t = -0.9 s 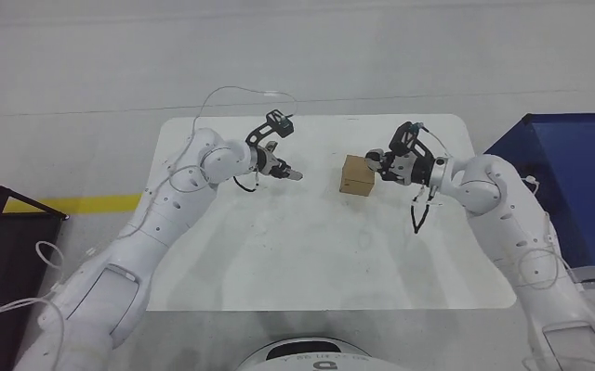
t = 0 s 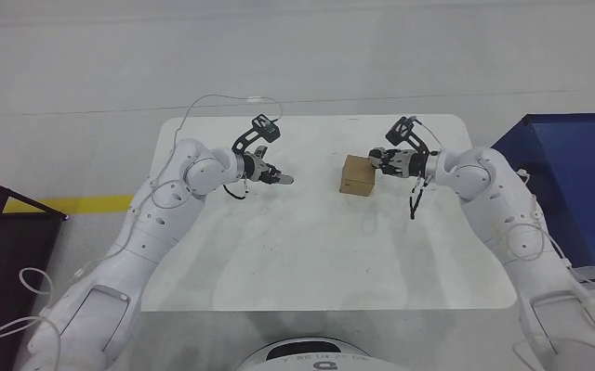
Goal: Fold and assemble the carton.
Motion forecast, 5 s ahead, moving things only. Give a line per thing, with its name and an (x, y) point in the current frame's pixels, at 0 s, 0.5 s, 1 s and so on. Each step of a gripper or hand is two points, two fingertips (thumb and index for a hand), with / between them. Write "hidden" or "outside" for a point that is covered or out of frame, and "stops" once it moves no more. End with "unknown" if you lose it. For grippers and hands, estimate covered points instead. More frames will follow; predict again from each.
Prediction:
brown cardboard carton: (358, 175) (352, 173) (352, 173) (351, 172) (344, 169) (337, 166) (340, 164) (331, 161) (315, 157) stops
robot's left gripper: (263, 152)/(294, 182) (263, 152)/(294, 182) (263, 152)/(294, 182) (263, 152)/(294, 182) (263, 152)/(294, 182) (263, 152)/(294, 182) (263, 152)/(294, 182) (263, 152)/(294, 182) (263, 152)/(294, 182) (240, 143)/(276, 159) (238, 153)/(274, 167)
robot's right gripper: (366, 159)/(366, 159) (382, 163)/(382, 163) (361, 164)/(361, 164) (362, 165)/(362, 165) (349, 160)/(349, 159) (335, 148)/(335, 148) (344, 150)/(344, 149) (355, 153)/(355, 153) (355, 146)/(355, 145) (327, 142)/(328, 142) (321, 141)/(321, 141)

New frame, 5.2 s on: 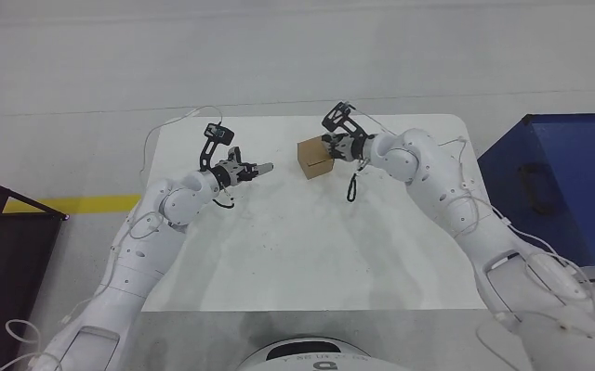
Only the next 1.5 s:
brown cardboard carton: (315, 157) (315, 167) (315, 167) (301, 168)
robot's right gripper: (320, 144)/(320, 144) (311, 156)/(311, 155) (338, 158)/(338, 158) (308, 189)/(308, 189)

